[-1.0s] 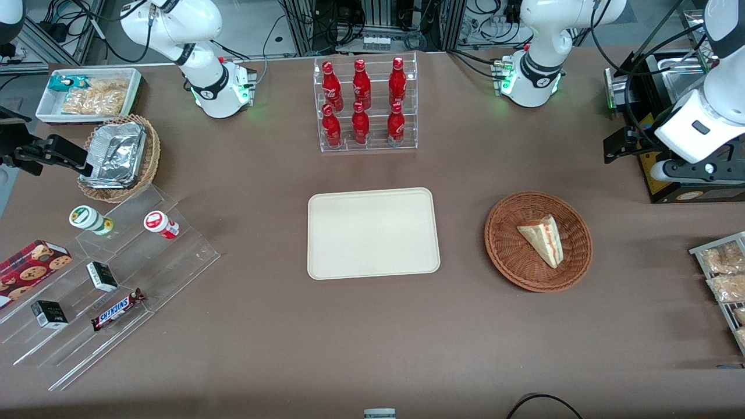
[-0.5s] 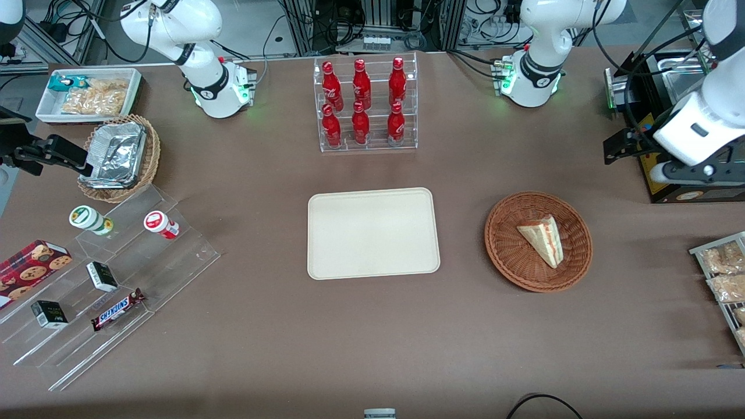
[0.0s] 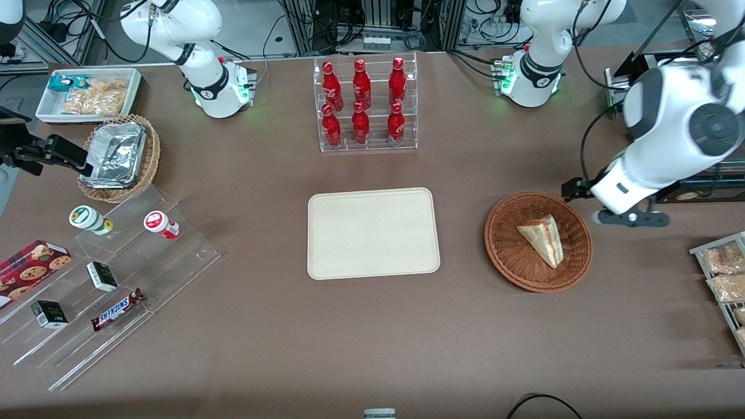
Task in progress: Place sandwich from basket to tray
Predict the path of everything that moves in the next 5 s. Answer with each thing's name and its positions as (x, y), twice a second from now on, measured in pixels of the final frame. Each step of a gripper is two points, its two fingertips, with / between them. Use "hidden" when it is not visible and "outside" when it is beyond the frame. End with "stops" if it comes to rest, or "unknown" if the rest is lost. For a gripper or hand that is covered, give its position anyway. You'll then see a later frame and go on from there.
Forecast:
wedge sandwich: (542, 240) (542, 240) (542, 240) (543, 240) (542, 246) (501, 236) (435, 235) (401, 232) (378, 228) (369, 229) (369, 229)
gripper: (567, 199)/(606, 201) (550, 216)/(582, 210) (541, 230)/(564, 210) (533, 240)/(553, 223) (539, 239)/(545, 234) (504, 224)/(510, 223) (435, 220)/(440, 220) (391, 216)/(396, 216) (368, 213)/(373, 212) (363, 217)/(376, 215) (373, 217)/(406, 211)

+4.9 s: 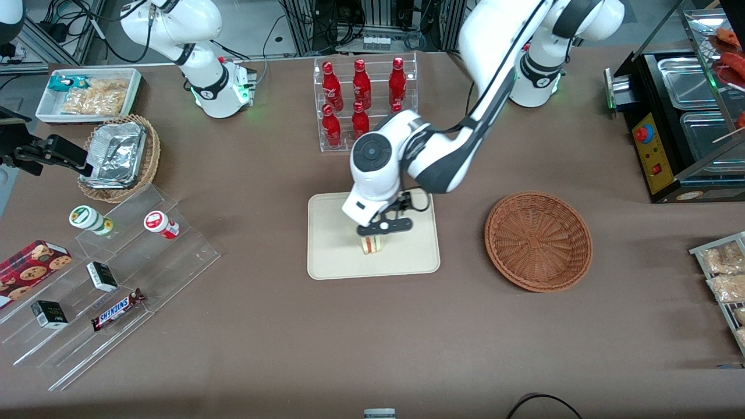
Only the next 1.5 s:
gripper: (369, 218)/(401, 212) (411, 234)/(445, 223) (463, 237)/(500, 226) (515, 213)/(555, 206)

